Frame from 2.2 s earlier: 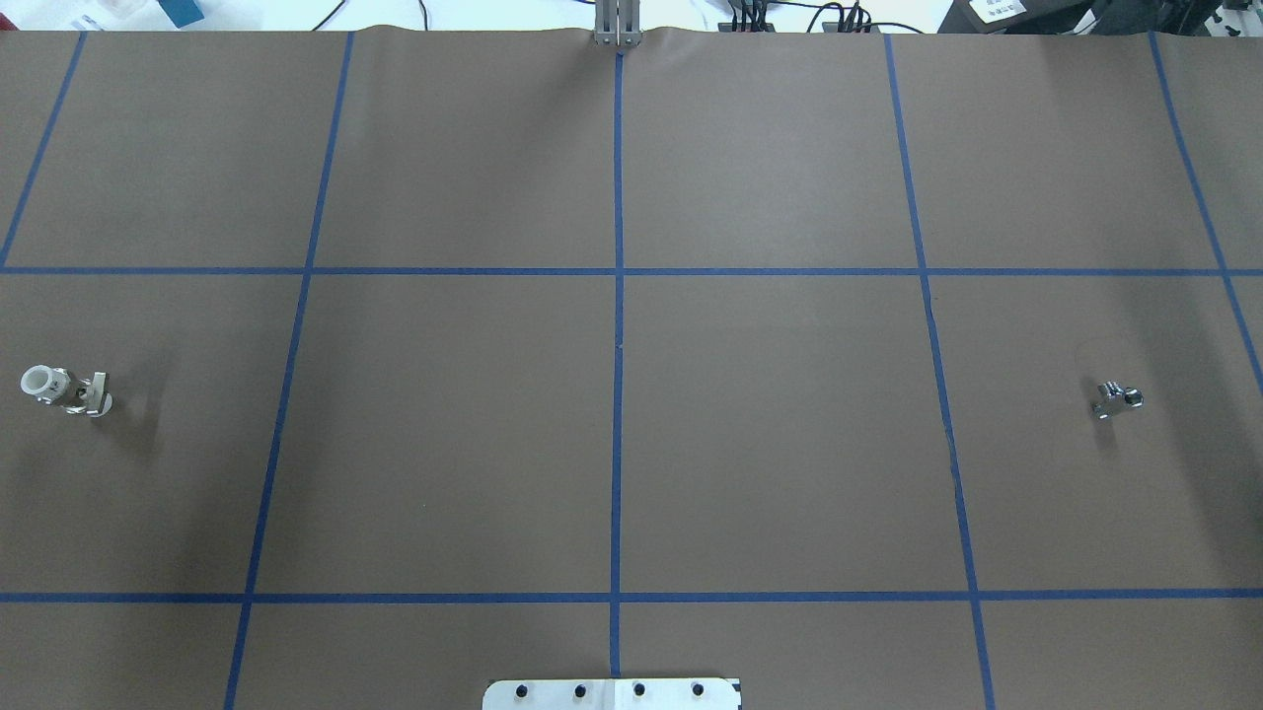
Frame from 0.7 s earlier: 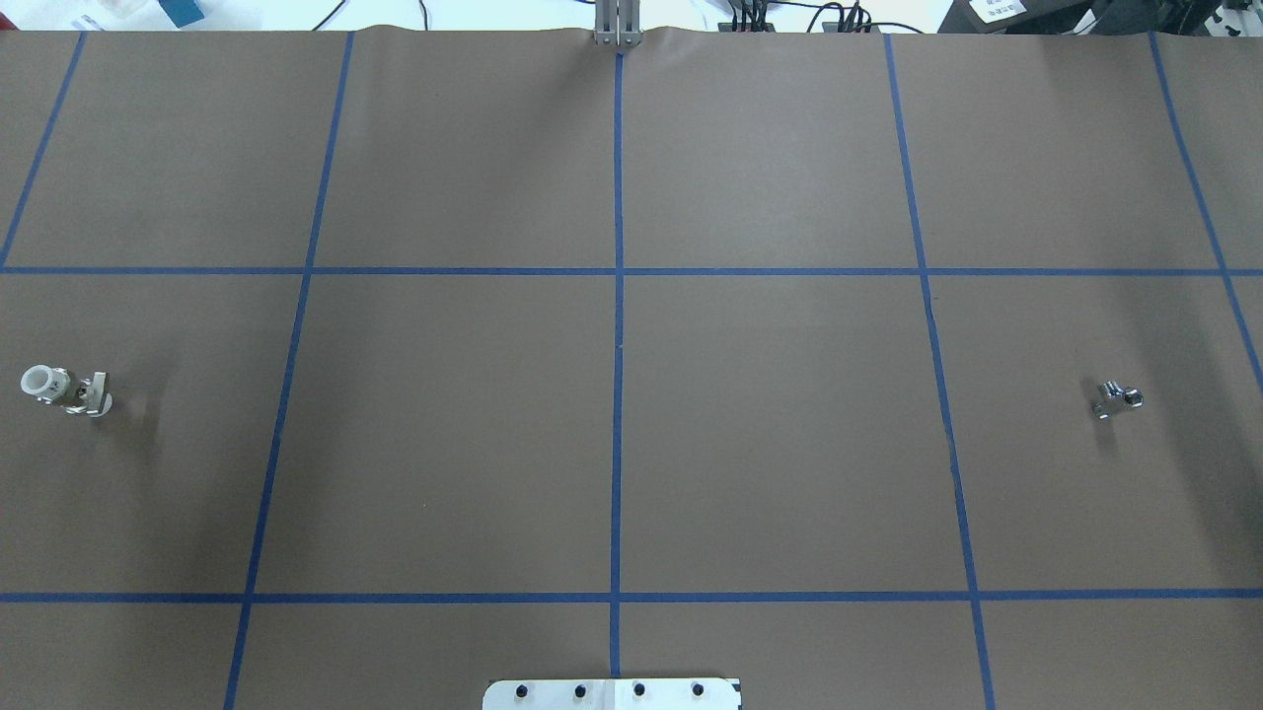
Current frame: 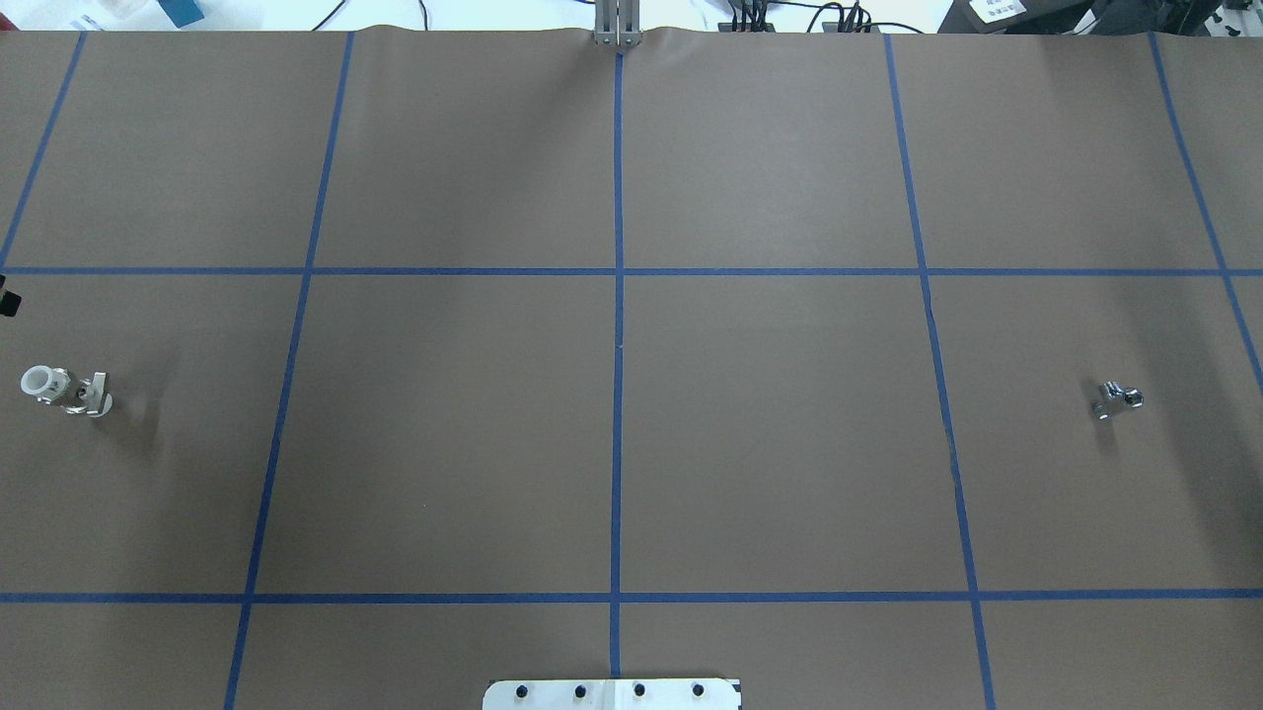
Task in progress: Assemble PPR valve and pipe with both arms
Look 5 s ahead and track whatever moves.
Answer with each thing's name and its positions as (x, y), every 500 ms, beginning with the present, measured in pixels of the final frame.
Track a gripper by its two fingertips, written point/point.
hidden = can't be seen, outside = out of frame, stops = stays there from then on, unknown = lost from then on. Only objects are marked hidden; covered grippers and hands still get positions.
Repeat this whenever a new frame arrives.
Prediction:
white PPR valve: (67, 391) (67, 391) (67, 391) (67, 391) (69, 389) (72, 385) (188, 364) (338, 337) (487, 311) (598, 292) (622, 309)
robot's left gripper: outside/(23, 318) outside/(66, 360) (2, 359)/(75, 372) (10, 371)/(81, 386) (28, 383)/(79, 393) (43, 383)/(76, 390) (83, 347)/(120, 353) (325, 307)/(367, 309) (509, 297)/(548, 296) (589, 289)/(626, 288) (600, 304)/(635, 303)

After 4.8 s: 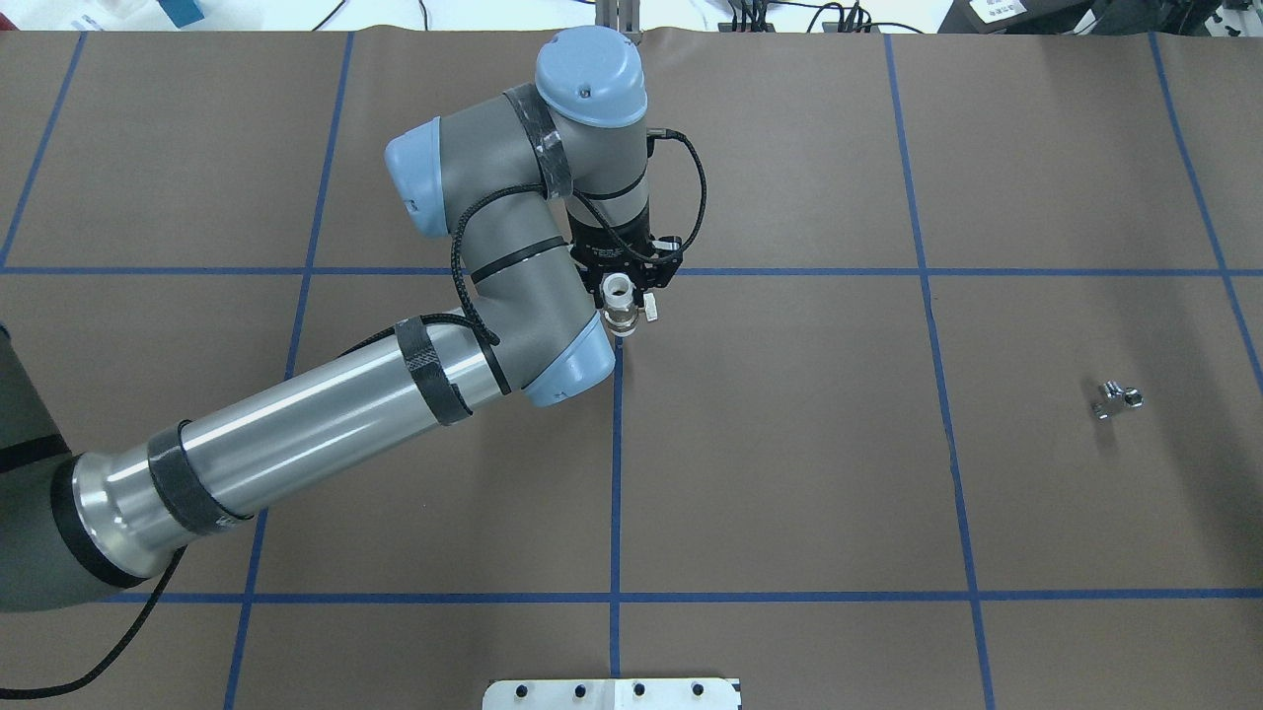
robot's left gripper: (600, 299)/(635, 298) (601, 309)/(636, 308) (604, 313)/(638, 312) (604, 313)/(638, 313) (584, 306)/(656, 306) (570, 296)/(646, 294) (490, 296)/(568, 293) (474, 300)/(552, 297) stops
robot's right gripper: outside outside outside outside outside outside (1163, 277)/(1235, 268) (1113, 335)/(1184, 323) (1076, 382)/(1144, 369) (1071, 400)/(1136, 385) (1082, 410)/(1143, 393)

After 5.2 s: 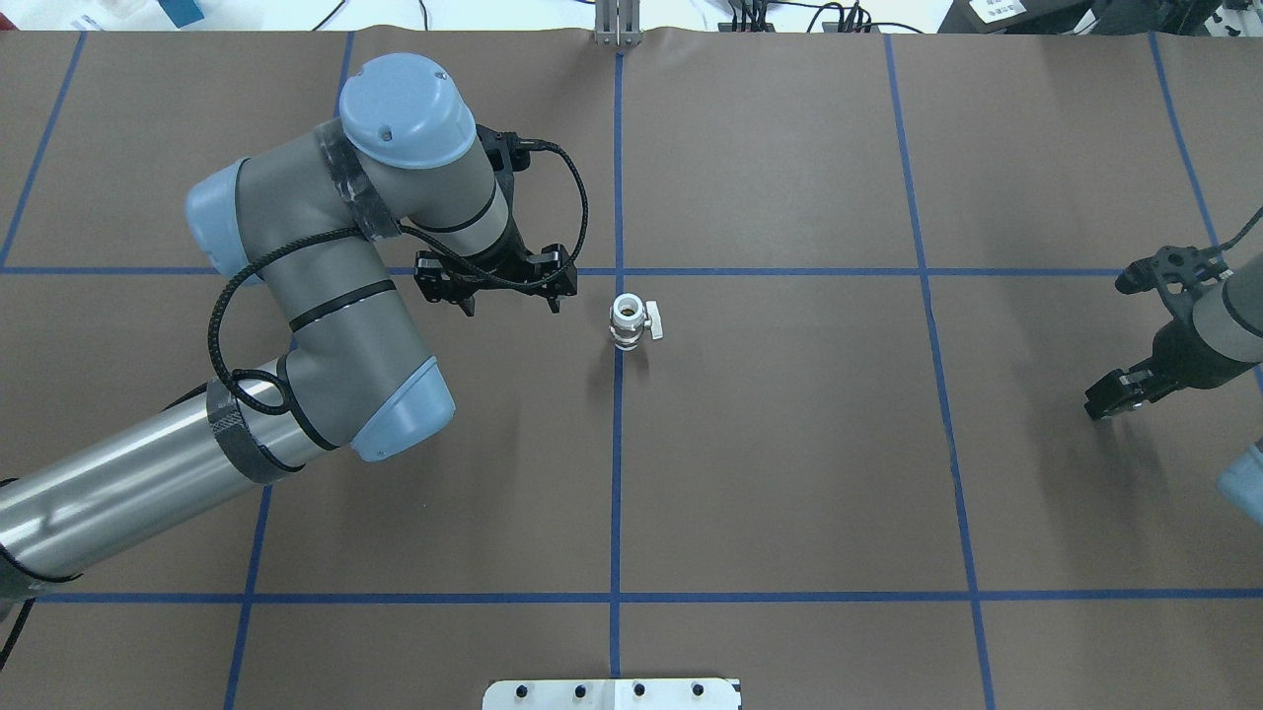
small metal pipe fitting: (1117, 400) (1113, 402) (1110, 397) (1070, 330) (1029, 263) (925, 254) (811, 253) (748, 262) hidden hidden hidden
robot's left gripper: (474, 307)/(551, 304) (474, 308)/(551, 305) (474, 308)/(551, 305) (473, 307)/(550, 305) (420, 300)/(496, 304) (313, 313)/(391, 320) (250, 320)/(330, 333) (239, 323)/(318, 337) (237, 326)/(315, 341) (226, 329)/(303, 348) (227, 330)/(303, 349)
robot's right gripper: (1084, 412)/(1140, 395) (1095, 413)/(1125, 402) (1098, 412)/(1121, 403) (1112, 379)/(1130, 373) (1037, 280)/(1057, 276) (889, 223)/(913, 218) (794, 255)/(820, 252) (721, 276)/(746, 273) (639, 280)/(664, 278) (612, 284)/(637, 283) (612, 289)/(637, 287)

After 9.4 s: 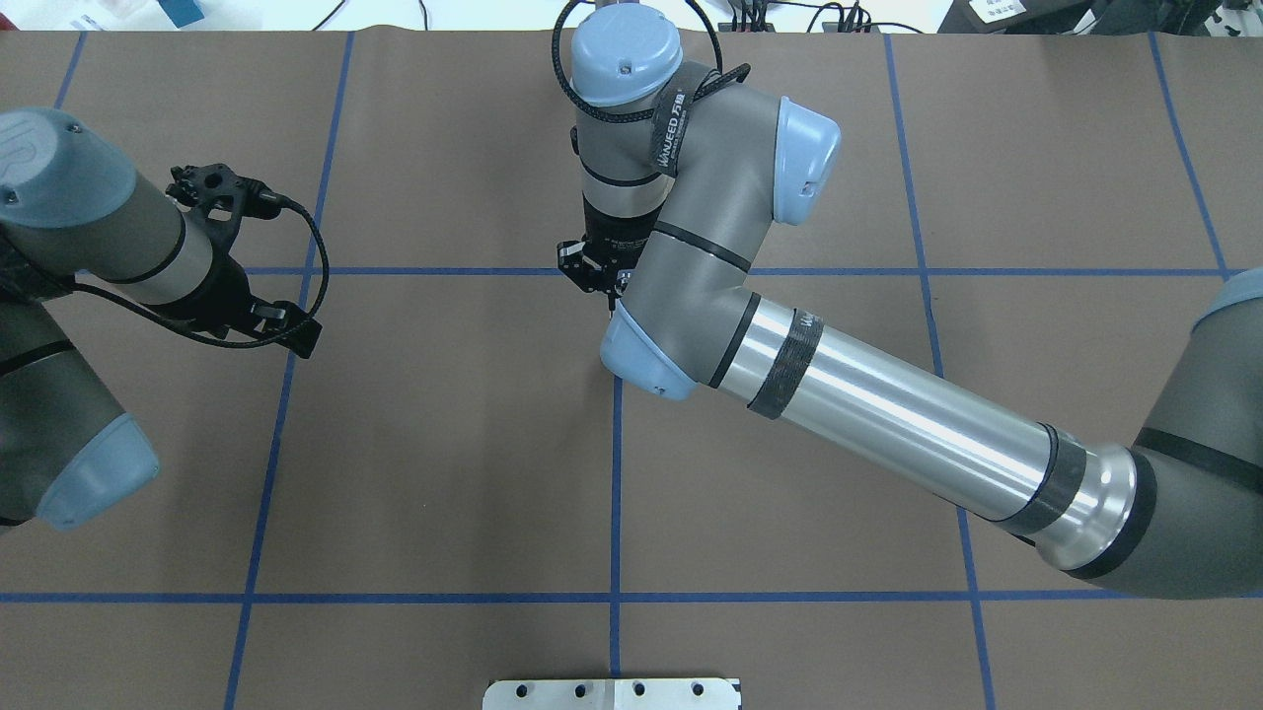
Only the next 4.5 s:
robot's left gripper: (230, 331)/(307, 349) (229, 331)/(306, 348) (228, 327)/(305, 345) (141, 301)/(219, 325) outside outside outside outside stops
robot's right gripper: (611, 303)/(635, 302) (601, 303)/(644, 300) (585, 282)/(664, 279) (750, 203)/(842, 200) (1189, 210)/outside outside outside outside outside outside

